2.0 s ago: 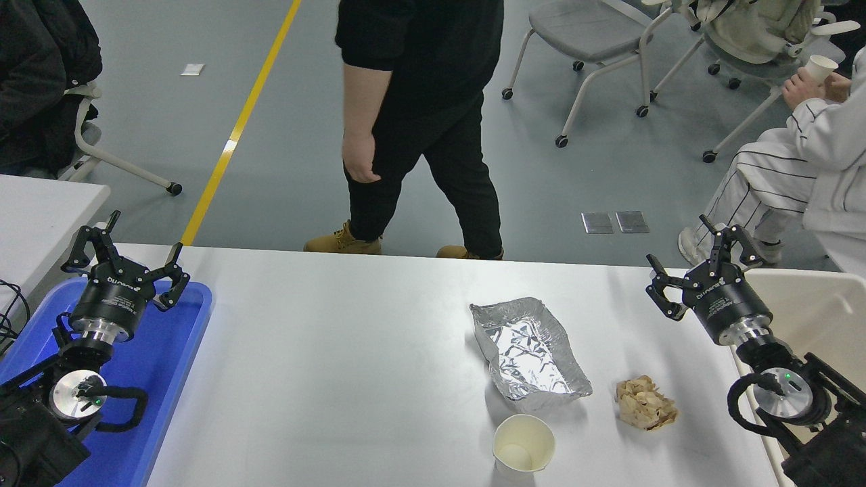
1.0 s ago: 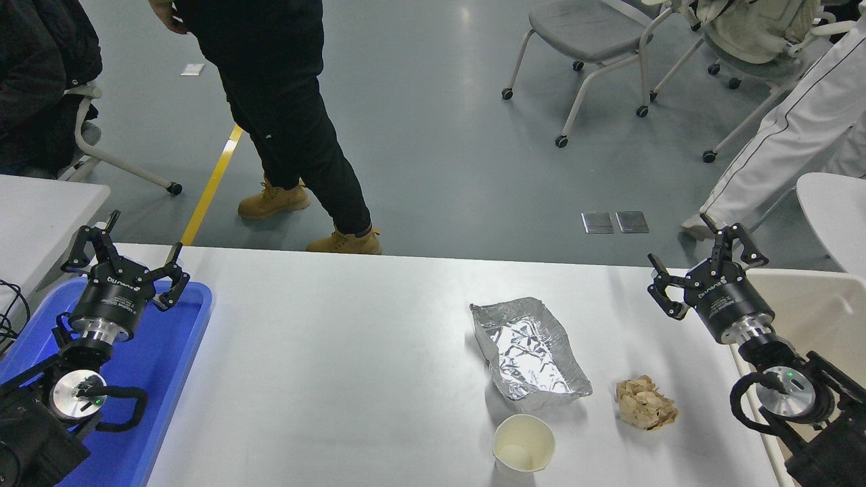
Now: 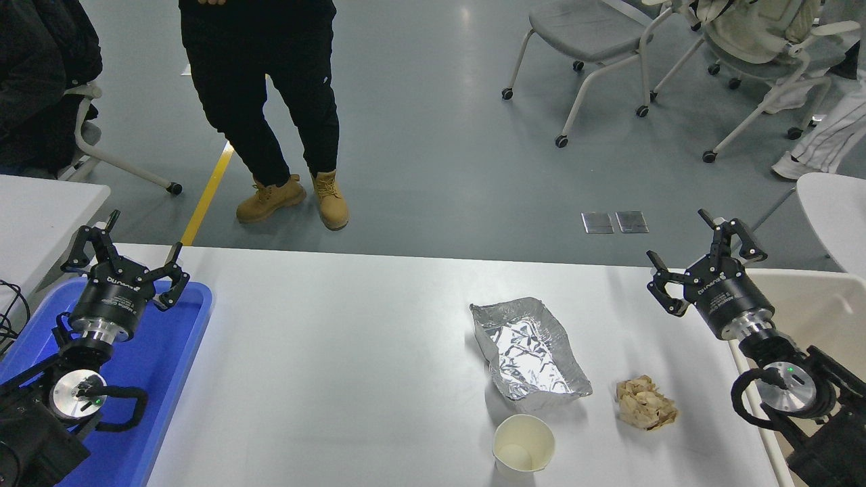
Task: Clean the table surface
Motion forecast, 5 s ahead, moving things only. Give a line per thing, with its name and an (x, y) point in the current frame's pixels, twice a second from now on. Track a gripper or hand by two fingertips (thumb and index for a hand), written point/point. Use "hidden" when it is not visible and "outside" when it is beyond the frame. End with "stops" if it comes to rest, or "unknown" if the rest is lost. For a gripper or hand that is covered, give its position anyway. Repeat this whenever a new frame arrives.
white paper cup: (524, 449) (524, 449) (524, 449) (524, 449) (524, 449) (524, 449) (524, 449) (524, 449) (526, 451) (541, 454) (578, 423)
human hand on the left: outside outside (141, 60)/(137, 69) (136, 66)/(133, 77) (137, 77)/(135, 87) (145, 75)/(144, 86) (148, 77)/(148, 87) stops
human hand on the right: (200, 1)/(208, 4) (198, 4)/(207, 9) (347, 53)/(361, 61) (276, 52)/(288, 57) (245, 49)/(256, 54) (253, 82)/(265, 87) (260, 90)/(272, 94) stops
robot's right gripper: (703, 209)/(655, 246) (683, 211)/(644, 254) (620, 244)/(619, 291) (600, 348)/(627, 378) (602, 430)/(640, 455) (560, 442)/(598, 474) (528, 442)/(566, 475) (515, 441)/(554, 470) (522, 463)/(525, 464) (537, 467)/(537, 467) (568, 436)/(568, 436)

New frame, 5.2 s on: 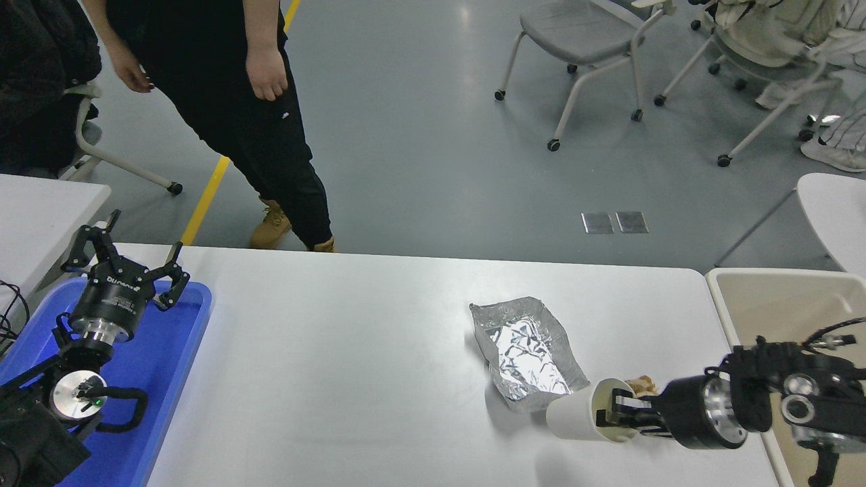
white paper cup: (591, 411) (678, 355) (747, 321) (788, 308) (835, 293) (859, 291) (841, 313) (828, 358) (819, 378) (810, 394) hidden
human hand on the right: (256, 95)/(268, 100) (256, 97)/(268, 103) (258, 97)/(271, 103) (259, 95)/(272, 100) (260, 93)/(273, 98) (277, 63)/(287, 64) (300, 19)/(306, 15) outside outside outside outside
robot's right gripper: (590, 419)/(590, 419) (677, 360)/(677, 360) (744, 327)/(744, 327) (773, 320)/(773, 320) (843, 299)/(843, 299) outside (836, 321)/(836, 321) (845, 364)/(845, 364) (828, 390)/(828, 390) (834, 370)/outside (863, 337)/outside

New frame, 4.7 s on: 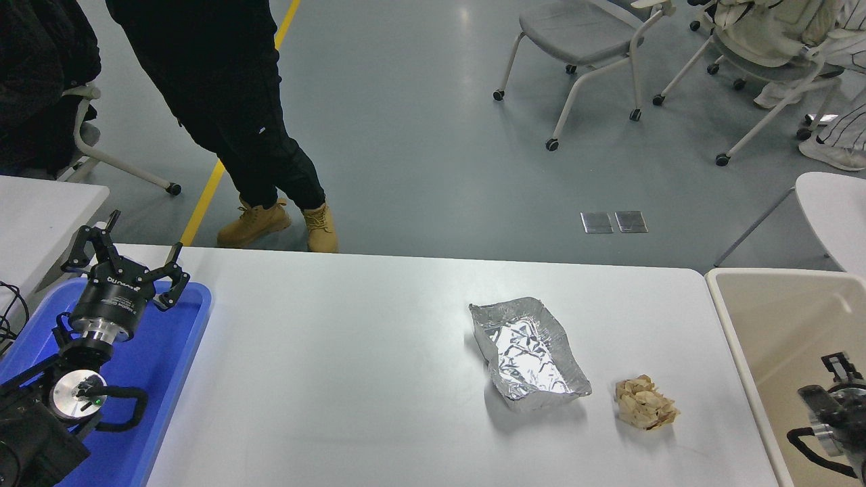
robot's right gripper: (847, 360)/outside outside (839, 282)/(856, 336) (755, 223)/(754, 275) (678, 199)/(650, 247) (647, 202)/(604, 243) (649, 218)/(605, 256) (654, 220)/(611, 260) (623, 227)/(607, 276) (593, 318)/(615, 360) (596, 372)/(629, 420)

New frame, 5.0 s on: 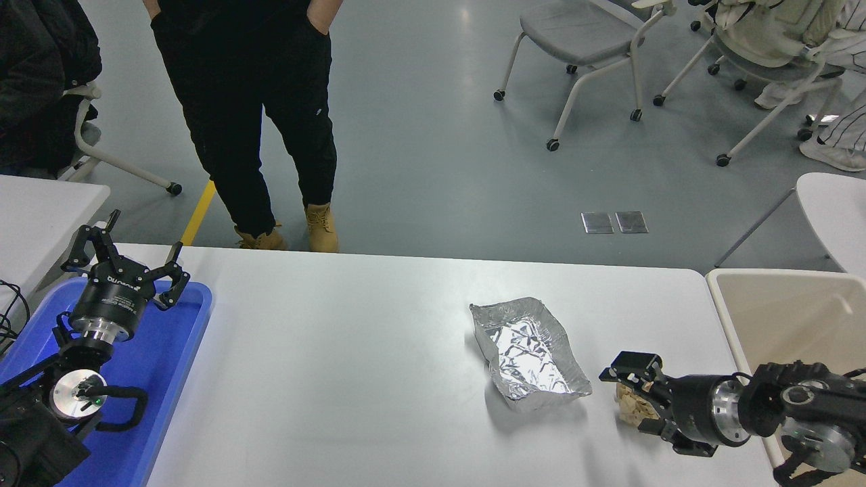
aluminium foil tray: (529, 353) (529, 353) (529, 353) (529, 353) (525, 350) (517, 370) (526, 357) (574, 330) (650, 295) (744, 291) (788, 292)
robot's right gripper: (594, 372)/(627, 421) (537, 365)/(563, 418) (532, 355)/(556, 406) (539, 368)/(562, 412) (554, 398)/(560, 407) (562, 411)/(562, 411) (566, 398)/(566, 398) (619, 368)/(619, 368) (698, 334)/(698, 334) (800, 325)/(800, 325) (854, 323)/(854, 323)

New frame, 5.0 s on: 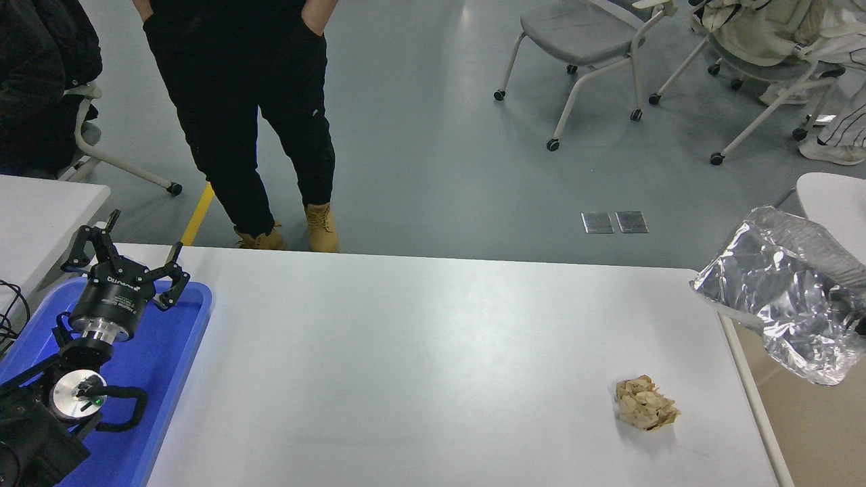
aluminium foil tray: (788, 292) (802, 288) (824, 294) (824, 312) (807, 344) (802, 362) (771, 400) hidden hidden hidden hidden
robot's right gripper: (853, 323)/(853, 323) outside outside outside outside (865, 410)/outside (856, 384)/outside (846, 347)/outside (753, 256)/(763, 309) (658, 222)/(649, 273) (606, 218)/(577, 264)

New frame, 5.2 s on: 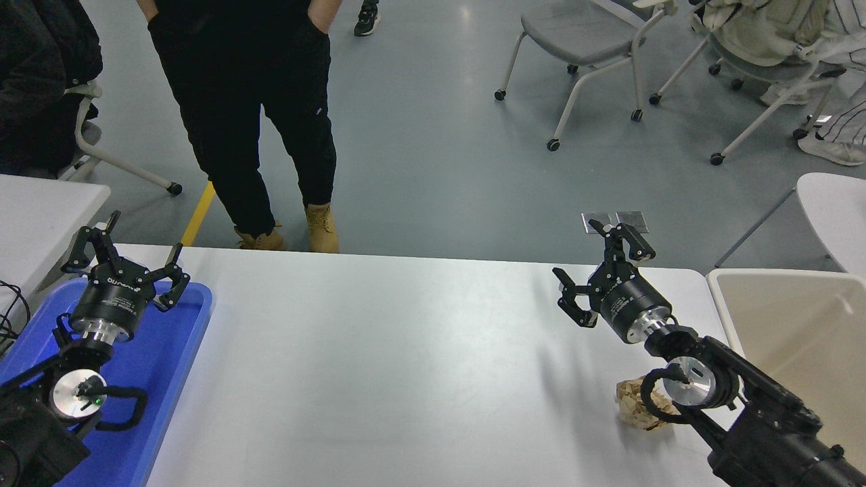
robot's right gripper: (594, 219)/(560, 262) (594, 218)/(553, 255) (592, 209)/(550, 245) (564, 211)/(542, 257) (571, 228)/(581, 276) (642, 295)/(672, 346) (648, 348)/(681, 405) (625, 370)/(652, 427) (622, 381)/(640, 421) (637, 410)/(637, 410) (653, 393)/(653, 393)

